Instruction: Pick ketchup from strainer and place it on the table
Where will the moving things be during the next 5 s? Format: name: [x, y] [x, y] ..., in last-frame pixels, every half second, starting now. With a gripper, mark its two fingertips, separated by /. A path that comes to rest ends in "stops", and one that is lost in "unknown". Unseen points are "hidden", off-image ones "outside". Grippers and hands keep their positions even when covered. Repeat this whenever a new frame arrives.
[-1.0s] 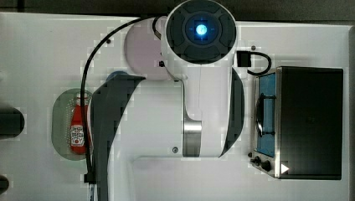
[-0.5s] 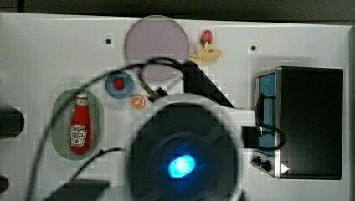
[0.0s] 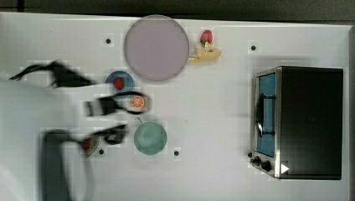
red ketchup bottle: [80, 125] [80, 125] [80, 125] [80, 125] [80, 125] [80, 125] [80, 125] [74, 120] [54, 112] [88, 100] [147, 85]
gripper: [114, 128]/[81, 110] [59, 156]/[28, 150] [60, 153]/[30, 151] [83, 147]/[57, 147] [86, 146]/[61, 147] [90, 139]/[67, 138] [86, 138]/[70, 137] [82, 138]/[65, 136] [48, 132]/[27, 127] [86, 107]/[65, 99] [172, 89]/[153, 79]

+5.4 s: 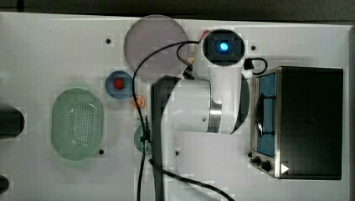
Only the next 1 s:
red ketchup bottle: [200, 72] [202, 98] [196, 108]
gripper: [214, 96]/[197, 85] [204, 111]/[188, 102] [198, 123]/[178, 112]

